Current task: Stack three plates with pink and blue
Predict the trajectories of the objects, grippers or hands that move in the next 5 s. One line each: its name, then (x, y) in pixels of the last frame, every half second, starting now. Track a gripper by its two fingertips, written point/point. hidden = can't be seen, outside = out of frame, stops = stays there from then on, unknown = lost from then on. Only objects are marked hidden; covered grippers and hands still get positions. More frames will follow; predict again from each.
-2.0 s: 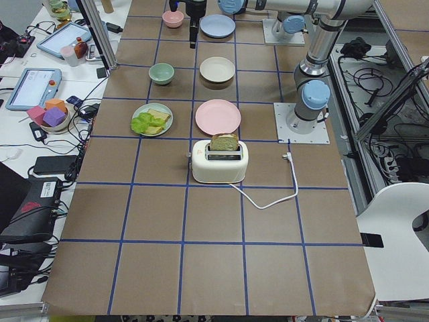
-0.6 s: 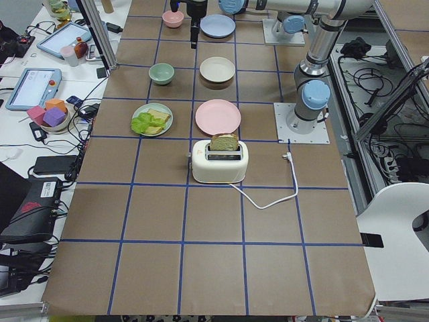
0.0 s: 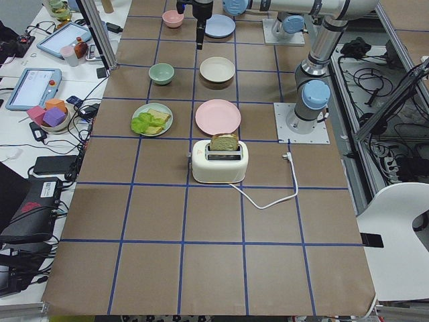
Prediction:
pink plate: (218, 117) (218, 117) (218, 117) (218, 117) (218, 117) (218, 117) (218, 117) (218, 116) (219, 114) (218, 109) (217, 104)
robot's left gripper: (201, 51)/(203, 38) (203, 54)/(205, 41) (203, 55)/(205, 42) (207, 71)/(209, 59) (214, 94)/(217, 82) (219, 102)/(221, 91) (224, 107)/(225, 98) (226, 107)/(226, 100) (224, 104)/(225, 102) (223, 99)/(223, 98) (220, 89)/(220, 88)
robot's right gripper: outside outside outside (201, 4)/outside (208, 9)/(206, 3) (211, 16)/(210, 10) (215, 20)/(214, 15) (216, 21)/(215, 17) (216, 20)/(215, 19) (214, 18)/(214, 17) (213, 15)/(213, 15)

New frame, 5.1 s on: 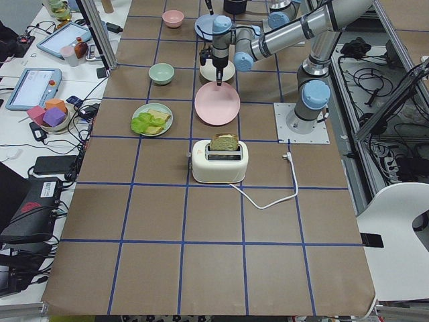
pink plate: (217, 103) (217, 89) (216, 74) (216, 63) (216, 66) stops
blue plate: (213, 27) (213, 26) (213, 24) (213, 23) (213, 23) (212, 23) (212, 24) (209, 25) (207, 26) (207, 33) (209, 46)
robot's left gripper: (220, 86)/(220, 86) (217, 64)/(217, 63) (216, 48)/(216, 47) (216, 47)/(216, 46) (217, 50)/(217, 48) (217, 46)/(217, 36) (210, 39)/(212, 28) (202, 41)/(206, 30) (202, 47)/(207, 35) (206, 53)/(207, 40) (207, 53)/(208, 40)
robot's right gripper: (213, 15)/(213, 15) (213, 14)/(213, 14) (214, 13)/(214, 13) (214, 12)/(214, 12) (213, 12)/(213, 12) (214, 13)/(214, 13) (213, 13)/(213, 13) (213, 13)/(213, 13) (211, 15)/(211, 14) (211, 23)/(212, 23) (212, 36)/(213, 36)

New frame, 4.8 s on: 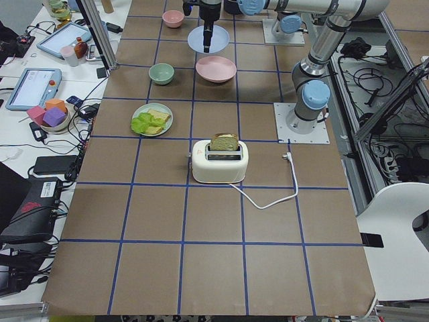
blue plate: (208, 39) (210, 54) (212, 61) (214, 64) stops
robot's right gripper: (213, 29)/(213, 29) (213, 43)/(213, 43) (215, 48)/(215, 48) (218, 51)/(218, 50) (216, 49)/(217, 47) (207, 36)/(208, 30) (200, 16)/(200, 8) (203, 3)/outside outside stops

